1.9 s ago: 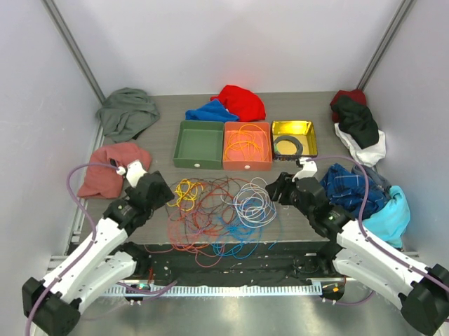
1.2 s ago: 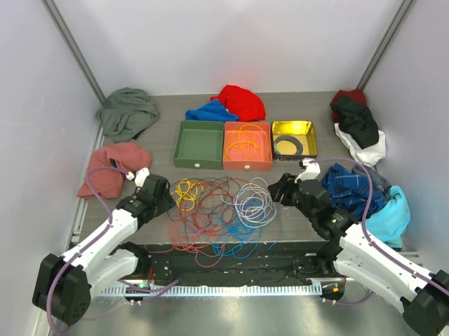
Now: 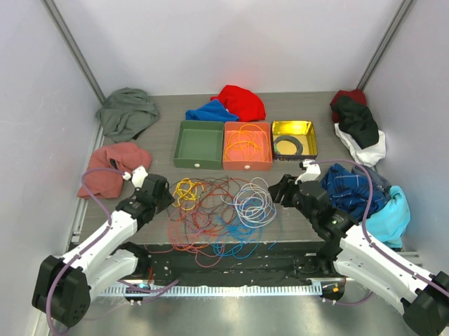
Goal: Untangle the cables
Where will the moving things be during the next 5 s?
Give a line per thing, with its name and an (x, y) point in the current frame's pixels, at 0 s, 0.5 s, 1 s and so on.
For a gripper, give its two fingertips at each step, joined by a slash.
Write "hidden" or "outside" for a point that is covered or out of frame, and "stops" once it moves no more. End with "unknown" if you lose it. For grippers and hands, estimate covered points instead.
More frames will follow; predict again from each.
yellow cable: (187, 194) (187, 194) (187, 194) (181, 183) (186, 155) (213, 110) (214, 119) (230, 131) (242, 133) (270, 137) (294, 142)
robot's left gripper: (160, 203)/(170, 196) (159, 199)/(169, 191) (164, 206)/(171, 200) (164, 182)/(164, 182) (176, 140)/(176, 140) (185, 89)/(185, 89) (203, 84)/(203, 84) (219, 99)/(219, 99) (229, 107)/(229, 107) (221, 118)/(221, 118) (180, 134)/(200, 133)
robot's right gripper: (270, 188)/(281, 188) (270, 188)/(281, 189) (270, 189)/(281, 189) (270, 189)/(281, 189) (269, 181)/(280, 181) (267, 172)/(278, 172) (264, 155)/(275, 154) (262, 118)/(272, 112) (238, 117)/(246, 115) (273, 112)/(273, 112) (314, 104)/(315, 104)

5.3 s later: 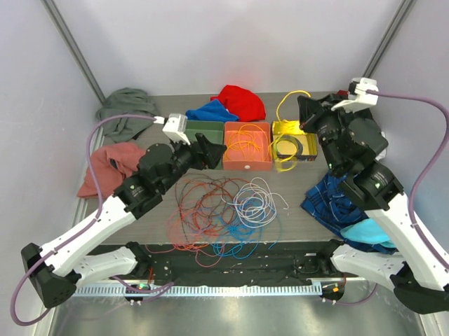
yellow cable: (287, 136) (272, 118) (258, 123) (254, 133) (252, 144) stops
robot's left gripper: (208, 143)/(225, 145) (189, 167)/(204, 168) (183, 184)/(197, 183) (184, 186)/(198, 185) (185, 187)/(199, 186) (190, 189)/(204, 187) (211, 200)/(223, 200) (197, 194)/(210, 193) (166, 208)/(175, 203) (172, 191)/(181, 186) (165, 193)/(178, 187)
robot's right gripper: (302, 97)/(303, 97) (272, 91)/(273, 91) (263, 88)/(264, 88) (255, 107)/(255, 107) (245, 124)/(260, 125) (266, 148)/(279, 149) (259, 193)/(269, 192) (256, 195)/(266, 193) (253, 194)/(263, 193) (255, 195)/(264, 193) (257, 195)/(266, 194)

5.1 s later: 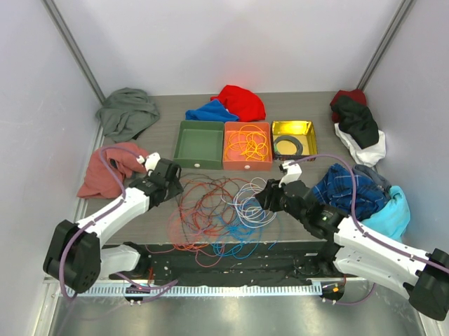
thin red wire: (199, 199) (199, 199) (191, 194) (185, 191) (184, 191) (184, 190) (180, 168) (179, 118) (194, 98) (202, 106) (201, 106)
robot's left gripper: (165, 194)/(177, 188) (168, 197)/(168, 197) (164, 158)/(164, 158) (160, 97)/(161, 96) (159, 176)/(184, 168) (156, 193)/(175, 186) (159, 152)/(159, 152) (157, 86)/(157, 86) (173, 69)/(173, 69) (193, 94)/(193, 94) (185, 96)/(185, 96)
robot's right gripper: (257, 195)/(267, 194) (258, 196)/(268, 194) (259, 196)/(269, 195) (256, 188)/(266, 187) (257, 190)/(267, 189) (258, 194)/(268, 192) (258, 194)/(268, 192) (251, 188)/(261, 186) (252, 179)/(262, 177) (264, 181)/(275, 179) (269, 184)/(279, 183)

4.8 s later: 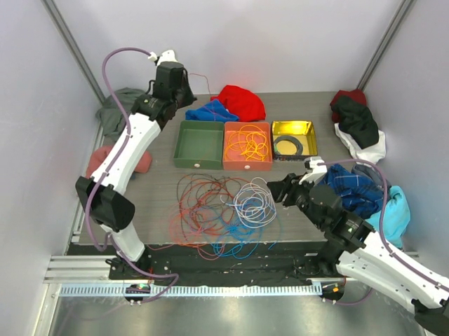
thin red wire: (203, 110) (199, 102) (197, 116) (198, 132) (198, 141) (199, 143) stops
robot's left gripper: (190, 94)/(190, 94) (182, 87)/(183, 86) (183, 94)/(183, 94) (178, 126)/(178, 126) (177, 130)/(178, 130) (166, 135)/(187, 132) (173, 181)/(191, 177) (167, 202)/(184, 196) (157, 205)/(172, 195) (166, 210)/(181, 201) (173, 200)/(187, 193)
robot's right gripper: (268, 183)/(278, 182) (268, 185)/(279, 184) (268, 185)/(279, 184) (268, 188)/(278, 186) (268, 190)/(278, 188) (267, 190)/(277, 189) (266, 191)/(277, 190) (263, 192)/(273, 191) stops

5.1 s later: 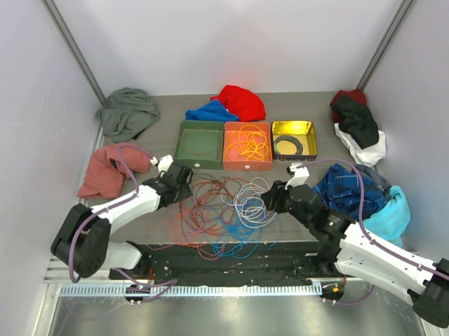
thick red cable: (208, 205) (208, 205) (204, 198) (196, 183) (191, 160) (190, 131) (197, 133) (202, 135) (199, 140) (214, 135) (228, 142)
dark brown cable: (206, 201) (206, 201) (206, 200) (204, 198) (202, 198) (201, 198) (201, 198) (201, 198) (201, 198) (206, 196) (222, 197)
robot's left gripper: (178, 196)/(187, 192) (179, 198)/(186, 196) (177, 184)/(177, 184) (146, 147)/(146, 147) (142, 86)/(142, 86) (138, 36)/(138, 36) (170, 45)/(170, 45) (177, 49)/(177, 49) (173, 65)/(173, 65) (159, 96)/(159, 96) (189, 127)/(200, 127)
robot's right gripper: (262, 195)/(272, 194) (262, 195)/(272, 194) (262, 195)/(272, 194) (261, 195)/(271, 194) (259, 192)/(269, 191) (253, 188)/(263, 187) (215, 185)/(235, 176) (203, 178)/(223, 168) (208, 156)/(208, 156) (245, 73)/(246, 72) (245, 56)/(245, 56)

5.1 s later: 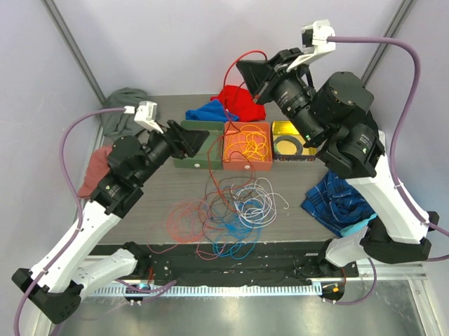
thick red cable: (231, 144) (231, 143) (236, 144) (234, 141) (192, 121) (197, 111) (198, 114) (199, 117) (198, 114) (212, 132) (217, 147)
robot's left gripper: (194, 130)/(208, 131) (208, 145)/(224, 150) (222, 151)/(240, 156) (222, 124)/(222, 124) (174, 67)/(174, 67) (184, 59)/(185, 59) (187, 59)/(188, 59) (191, 71)/(192, 71) (175, 86)/(176, 86) (199, 117)/(200, 117) (217, 125)/(218, 125)
robot's right gripper: (241, 61)/(241, 61) (246, 54)/(246, 54) (235, 65)/(236, 64) (270, 101)/(272, 100) (263, 143)/(276, 140) (225, 178)/(244, 170) (196, 192)/(211, 183) (196, 179)/(196, 179) (241, 117)/(241, 117) (244, 85)/(245, 85) (226, 120)/(226, 120)

